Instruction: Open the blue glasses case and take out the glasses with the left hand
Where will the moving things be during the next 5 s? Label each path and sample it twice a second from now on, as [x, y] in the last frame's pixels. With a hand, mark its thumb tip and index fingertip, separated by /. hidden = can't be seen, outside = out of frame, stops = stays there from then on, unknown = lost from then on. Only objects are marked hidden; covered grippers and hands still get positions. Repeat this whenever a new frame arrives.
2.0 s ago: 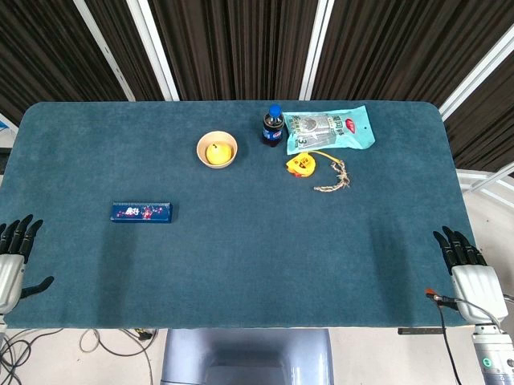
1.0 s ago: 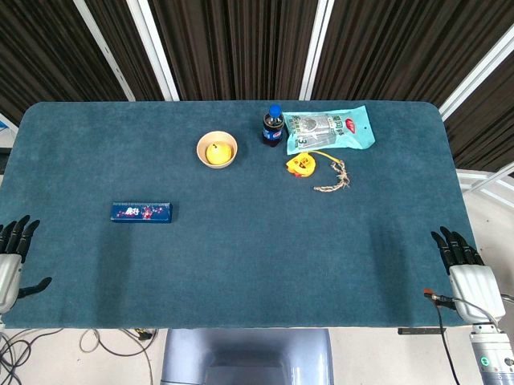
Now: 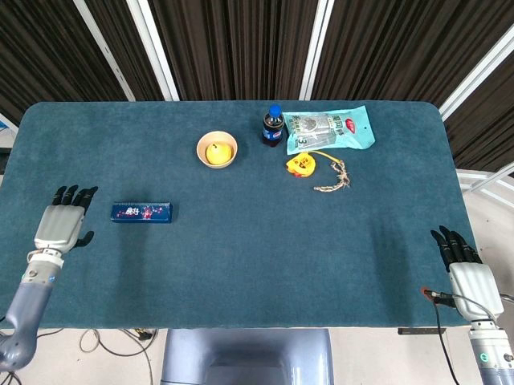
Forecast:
blue glasses case: [141, 213] [141, 213] [141, 213] [142, 213] [143, 212] [144, 210] [144, 206] [145, 199] stops
left robot hand: [92, 232]/[97, 187] [104, 220]/[112, 180] [110, 220]/[120, 184] [117, 220]/[127, 185] [119, 220]/[130, 187] [121, 218]/[132, 186] [122, 209]/[132, 179] [115, 190]/[120, 161] [121, 192]/[124, 158] [116, 217]/[122, 184] [110, 233]/[119, 206]

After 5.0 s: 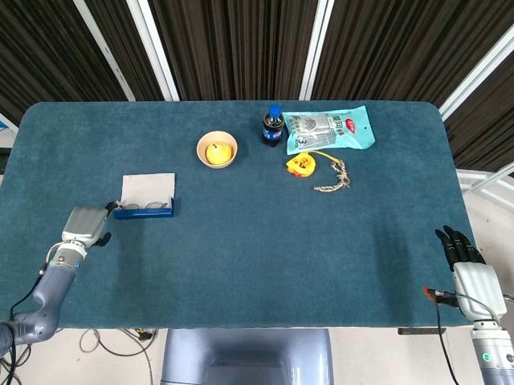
blue glasses case: [145, 197] [143, 199] [140, 221] [154, 236] [157, 238] [158, 240] [162, 244] stops
wire-rimmed glasses: [143, 207] [143, 209] [149, 221] [162, 227] [165, 228] [165, 229] stops
left robot hand: [110, 233]/[119, 206] [112, 239]/[120, 214] [142, 265]/[153, 239] [170, 260]/[182, 231] [166, 239]/[177, 208] [149, 227]/[158, 197] [141, 232]/[147, 210] [138, 229]/[143, 208] [153, 225]/[156, 211] [159, 226]/[163, 213] [162, 226]/[164, 216]

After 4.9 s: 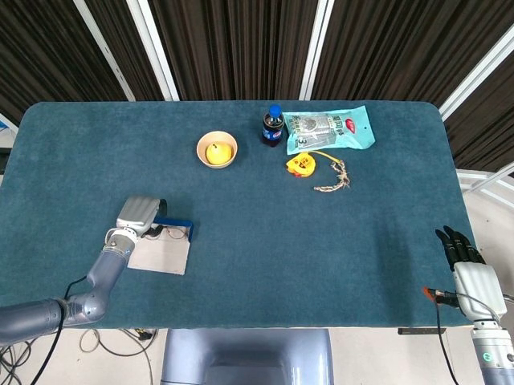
blue glasses case: [161, 245] [161, 244] [160, 244] [154, 233] [148, 228] [144, 228] [143, 225] stops
wire-rimmed glasses: [164, 233] [164, 232] [162, 231] [156, 220] [150, 222] [145, 239] stops
left robot hand: [162, 226]/[165, 216] [160, 225]/[163, 217] [158, 224]/[161, 216] [151, 215]/[154, 205] [145, 210]/[147, 200] [140, 210]/[144, 200] [137, 211]/[139, 191] [137, 217]/[139, 201] [139, 235]/[142, 225] [141, 236]/[143, 229] [141, 236]/[143, 230]

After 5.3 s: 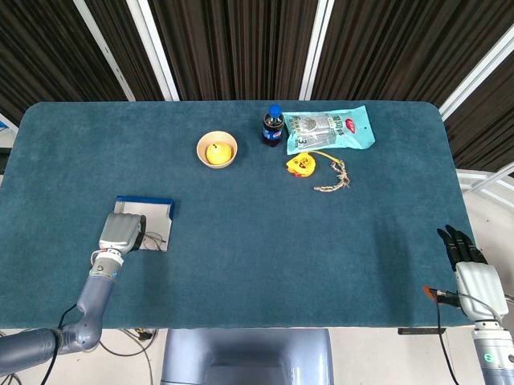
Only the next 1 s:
wire-rimmed glasses: [141, 240] [153, 241] [192, 245]
left robot hand: [141, 236]/[143, 231] [153, 237]/[155, 232] [193, 240]/[194, 236]

